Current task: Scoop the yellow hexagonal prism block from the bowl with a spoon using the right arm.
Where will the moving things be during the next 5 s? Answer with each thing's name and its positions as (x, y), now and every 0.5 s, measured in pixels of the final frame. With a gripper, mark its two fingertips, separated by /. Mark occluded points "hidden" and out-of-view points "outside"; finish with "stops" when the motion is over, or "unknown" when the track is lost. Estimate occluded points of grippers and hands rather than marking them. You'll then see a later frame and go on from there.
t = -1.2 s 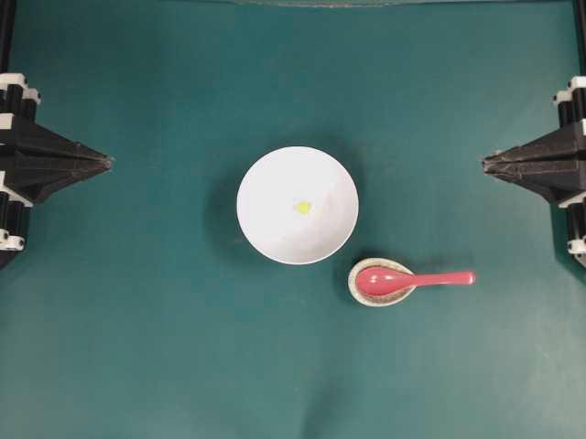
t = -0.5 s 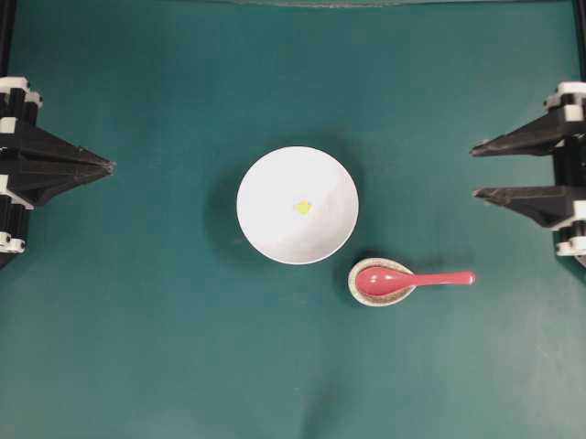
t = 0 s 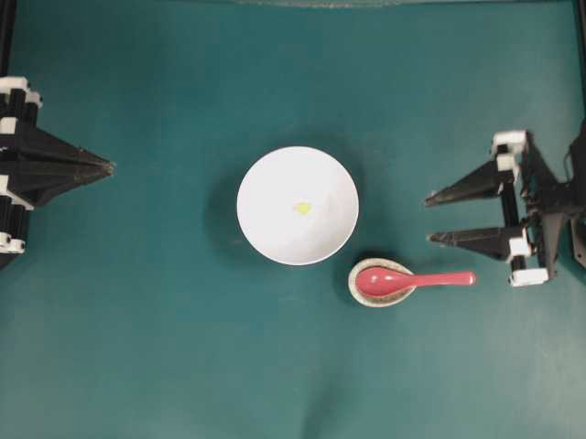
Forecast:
red spoon: (411, 280) (411, 280) (411, 280) (411, 280) (411, 280) (411, 280) (410, 281) (405, 264) (399, 243) (387, 202) (358, 207)
robot's right gripper: (440, 252)/(431, 192) (432, 285)/(424, 229) (427, 305)/(421, 253) (431, 304)/(427, 253) (434, 305)/(429, 254) (433, 305)/(427, 255) (431, 297)/(427, 265) (438, 296)/(433, 263) (427, 256)/(424, 222) (411, 212)/(411, 179) (375, 220)/(376, 189)

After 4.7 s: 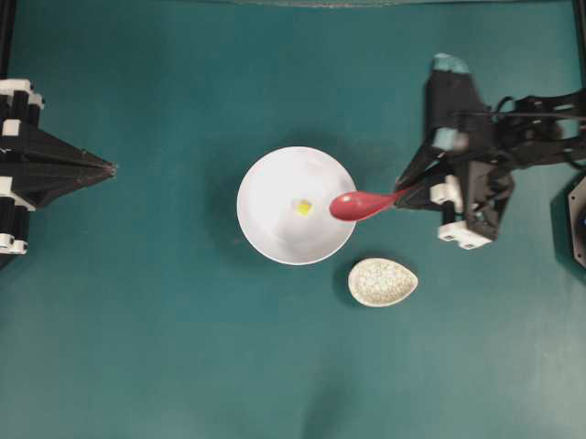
red spoon: (376, 200) (346, 211) (341, 199) (338, 203) (326, 202) (311, 200) (300, 195) (293, 191) (288, 191) (295, 185) (326, 158)
yellow hexagonal block: (303, 208) (303, 208) (303, 208) (301, 207) (288, 207) (271, 202) (260, 196) (256, 192) (252, 190) (259, 185) (286, 157)
robot's right gripper: (398, 213)/(398, 180) (365, 220)/(366, 189) (356, 210)/(362, 180) (354, 213)/(359, 184) (335, 212)/(341, 183) (320, 208)/(326, 179) (309, 204)/(315, 174) (301, 201)/(308, 171) (298, 199)/(304, 169) (312, 202)/(316, 169) (357, 175)/(358, 135)

